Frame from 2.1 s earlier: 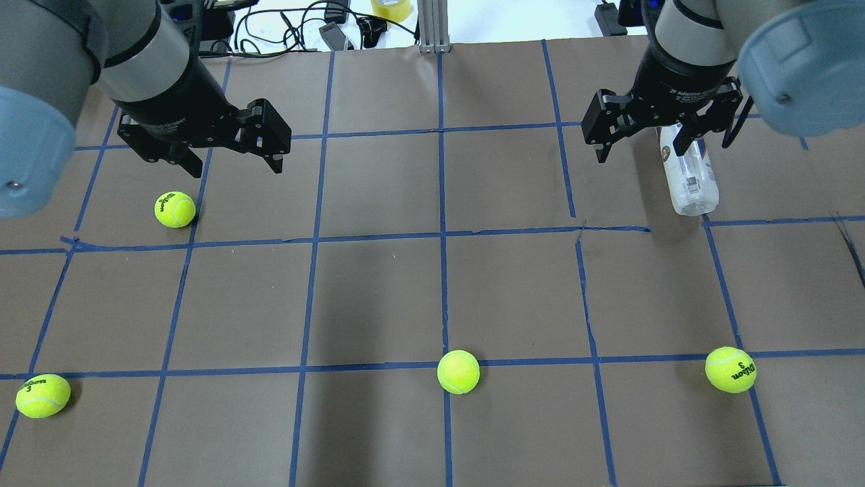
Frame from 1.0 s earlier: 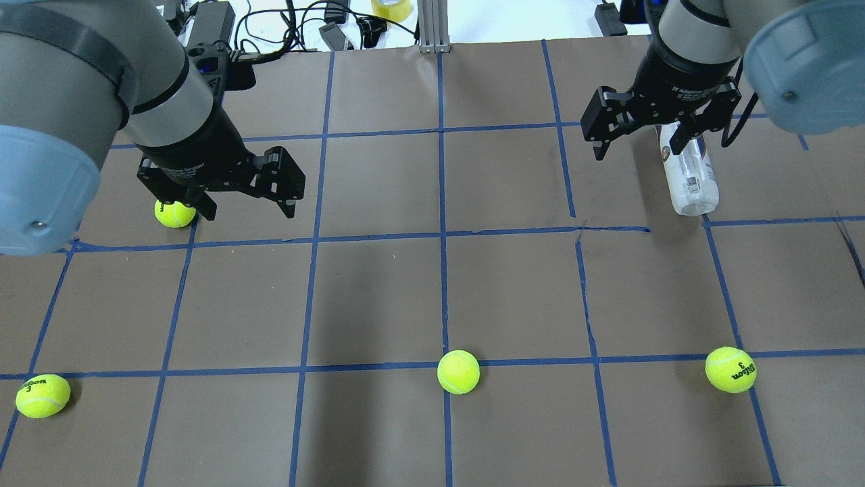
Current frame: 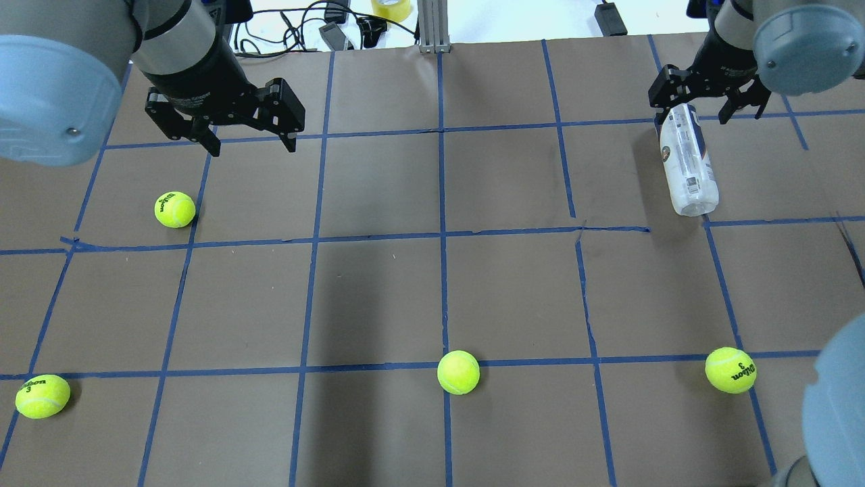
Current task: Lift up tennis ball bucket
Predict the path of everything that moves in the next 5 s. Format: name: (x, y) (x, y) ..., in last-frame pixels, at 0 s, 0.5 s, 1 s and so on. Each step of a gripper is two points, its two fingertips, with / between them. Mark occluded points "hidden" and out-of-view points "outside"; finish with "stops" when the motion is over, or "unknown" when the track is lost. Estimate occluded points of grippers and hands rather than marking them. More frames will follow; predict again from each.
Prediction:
white and navy tennis ball can: (688, 160) (688, 160) (688, 160) (688, 160) (688, 158) (689, 154) (662, 147) (589, 158) (507, 181) (452, 201) (432, 213)
robot's left gripper: (222, 153)/(291, 148) (213, 147)/(281, 140) (191, 140)/(260, 135) (218, 162)/(288, 160) (225, 183)/(295, 176) (224, 179)/(293, 171) (234, 175)/(304, 167) (231, 178)/(300, 173) (226, 176)/(294, 170) (217, 174)/(285, 167) (209, 173)/(277, 165)
robot's right gripper: (662, 118)/(720, 118) (658, 136)/(708, 135) (663, 151)/(711, 150) (658, 164)/(705, 162) (658, 165)/(704, 164) (666, 168)/(697, 166) (646, 159)/(672, 152) (562, 182)/(575, 163) (504, 204)/(503, 180) (454, 223)/(450, 196) (437, 233)/(434, 206)

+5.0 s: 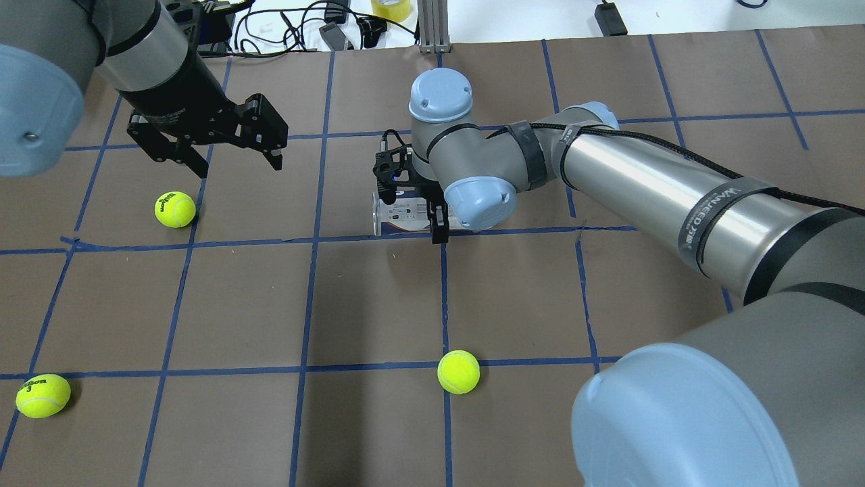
robot's left gripper: (210, 173)/(278, 165) (206, 172)/(273, 163) (213, 166)/(278, 157) (253, 176)/(309, 167) (320, 189)/(364, 175) (344, 182)/(382, 165) (356, 203)/(391, 183) (364, 208)/(397, 186) (372, 207)/(396, 192) (378, 202)/(394, 191) (394, 191)/(398, 188)
robot's right gripper: (437, 232)/(434, 205) (431, 238)/(431, 206) (431, 240)/(433, 199) (461, 224)/(478, 185) (505, 202)/(543, 171) (546, 176)/(604, 158) (578, 140)/(647, 132) (591, 118)/(665, 115) (598, 127)/(673, 122) (601, 149)/(675, 144) (607, 149)/(682, 146)

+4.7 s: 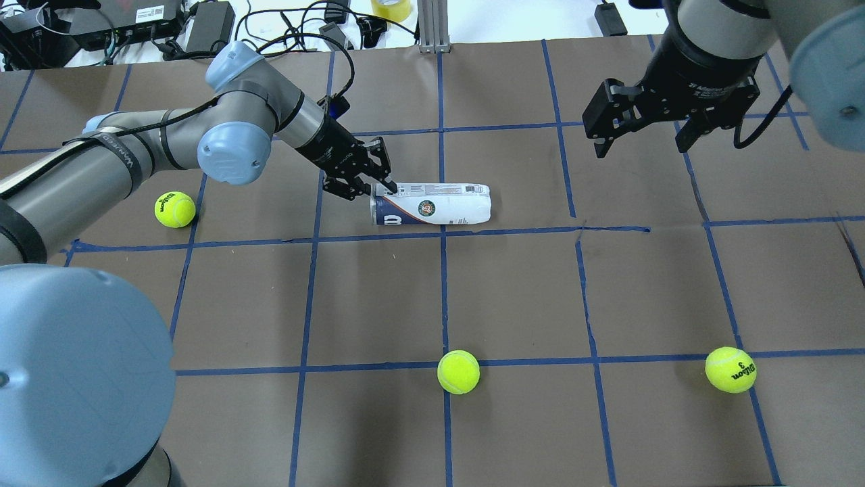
white and navy tennis ball can: (431, 204) (432, 202) (434, 194) (436, 186) (393, 155) (364, 153) (354, 154) (354, 147) stops
robot's left gripper: (384, 197)/(394, 191) (399, 185)/(401, 184) (417, 176)/(417, 176) (425, 155)/(425, 155) (389, 110)/(389, 110) (373, 131)/(373, 131) (365, 120)/(365, 120) (372, 127)/(372, 127) (375, 134)/(380, 134) (350, 118)/(396, 125) (326, 101)/(387, 110)

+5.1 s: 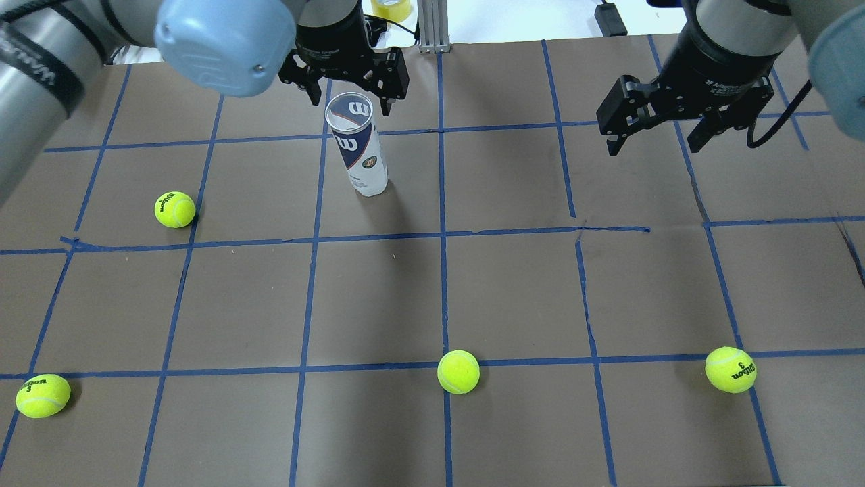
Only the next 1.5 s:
robot's left gripper: (320, 102)/(383, 110) (275, 173)/(348, 179) (191, 163)/(265, 165) (172, 156)/(248, 155)

